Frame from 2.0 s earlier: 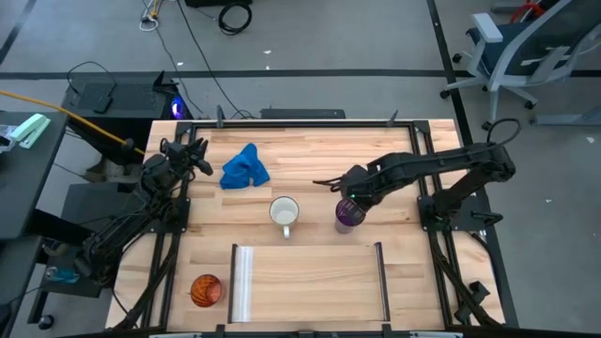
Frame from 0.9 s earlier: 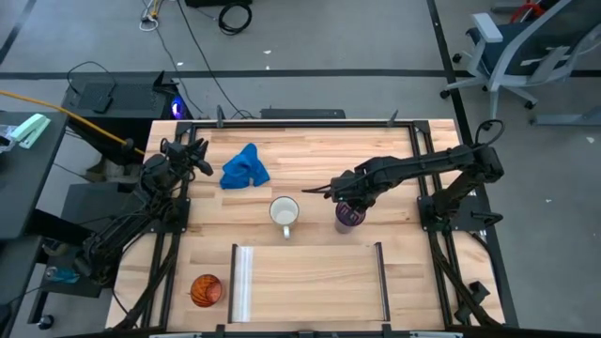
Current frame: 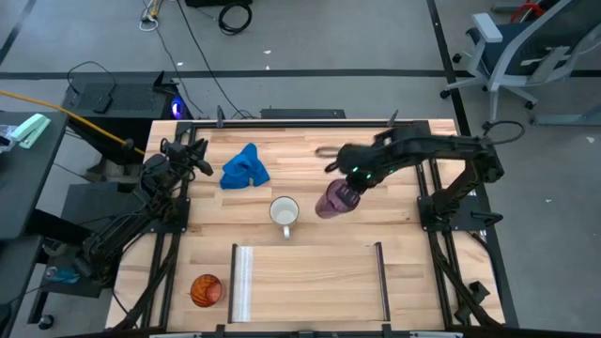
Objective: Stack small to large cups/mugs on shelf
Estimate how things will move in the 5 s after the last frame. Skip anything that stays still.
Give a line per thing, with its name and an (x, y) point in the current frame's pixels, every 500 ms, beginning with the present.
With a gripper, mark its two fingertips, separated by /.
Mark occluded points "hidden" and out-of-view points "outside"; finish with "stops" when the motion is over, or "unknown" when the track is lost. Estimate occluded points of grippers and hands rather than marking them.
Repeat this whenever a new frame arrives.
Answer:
purple plastic cup: (336, 199) (349, 232) (353, 269) (351, 279) (359, 278) (362, 273) (360, 269) stops
robot's right gripper: (348, 188)/(348, 188) (360, 197)/(360, 197) (369, 256)/(369, 256) (363, 264)/(363, 264) (372, 264)/(372, 264) (377, 253)/(377, 253) (375, 256)/(375, 255) (373, 254)/(374, 252) (373, 257)/(376, 252) (373, 260)/(376, 254) (369, 261)/(372, 254)

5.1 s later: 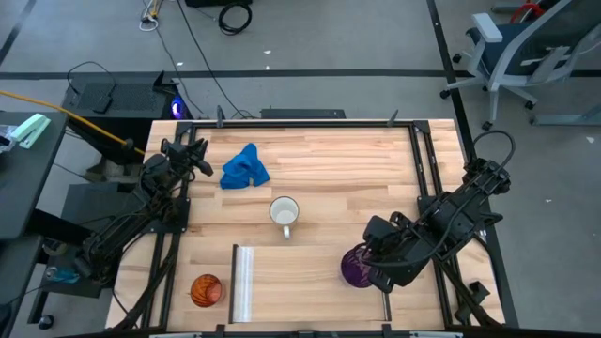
robot's left gripper: (205, 140)/(209, 142) (205, 140)/(209, 142) (205, 140)/(208, 142) (205, 140)/(208, 141) (205, 139)/(208, 141) (204, 138)/(207, 139) (217, 146)/(218, 148) (210, 152)/(209, 155) (232, 141)/(232, 143) (263, 167)/(264, 169) (274, 191)/(275, 194)
robot's right gripper: (368, 261)/(371, 255) (369, 258)/(372, 251) (378, 222)/(380, 216) (375, 146)/(378, 143) (391, 153)/(393, 152) (380, 173)/(382, 172) (385, 168)/(387, 167) (385, 168)/(387, 167) (383, 171)/(386, 170) (382, 174)/(384, 173) (381, 176)/(383, 175)

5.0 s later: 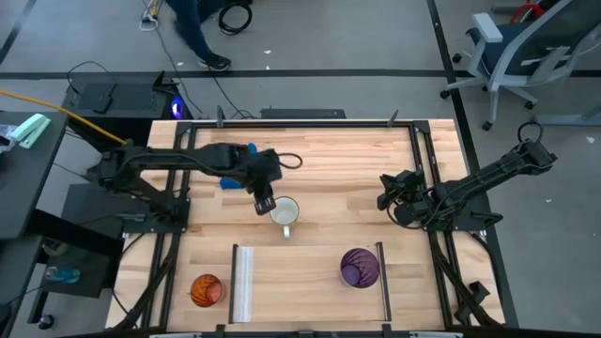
white and yellow mug: (285, 213) (285, 213) (284, 212) (283, 211) (283, 210) (283, 210) (284, 216) (285, 221) (287, 228) (292, 243) (297, 257)
robot's left gripper: (274, 191)/(275, 194) (282, 191)/(284, 199) (282, 188)/(283, 195) (282, 190)/(284, 197) (285, 192)/(285, 193) (285, 192)/(285, 193) (285, 180)/(285, 181) (285, 178)/(285, 179) (290, 212)/(290, 212) (305, 232)/(305, 233) (296, 237)/(296, 237)

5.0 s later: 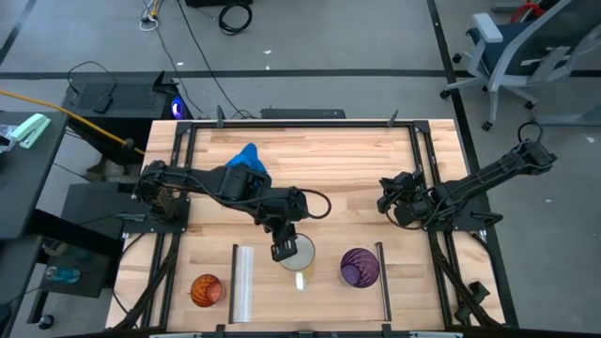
white and yellow mug: (297, 257) (300, 265) (302, 269) stops
robot's left gripper: (296, 237)/(296, 237) (300, 243)/(300, 244) (305, 246)/(305, 247) (304, 245)/(304, 248) (305, 246)/(305, 250) (307, 245)/(308, 251) (304, 234)/(304, 241) (273, 199)/(274, 203) (274, 217)/(274, 218) (289, 227)/(289, 228) (295, 238)/(295, 238)

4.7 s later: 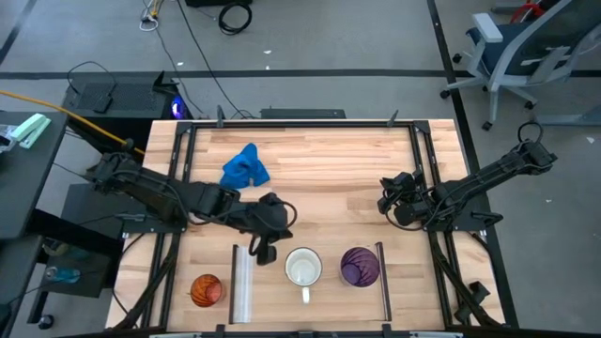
robot's left gripper: (293, 233)/(294, 235) (295, 239)/(295, 240) (294, 251)/(294, 252) (295, 251)/(295, 252) (283, 218)/(283, 219) (235, 188)/(236, 189) (207, 207)/(207, 208) (195, 252)/(196, 253) (196, 269)/(198, 270) (199, 275)/(202, 277) (197, 277)/(202, 280)

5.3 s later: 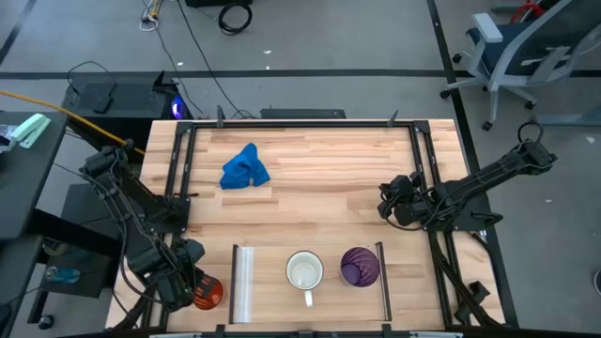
orange plastic cup: (208, 293) (208, 293) (208, 293) (208, 292) (209, 291) (211, 277) (214, 245) (218, 212) (230, 212) (242, 211) (248, 229)
robot's left gripper: (197, 279)/(203, 282) (201, 281)/(206, 285) (200, 280)/(205, 284) (203, 283)/(207, 286) (204, 283)/(208, 286) (201, 279)/(201, 279) (190, 241)/(191, 241) (212, 207)/(213, 207) (239, 188)/(239, 188) (233, 194)/(233, 195) (236, 232)/(236, 233)

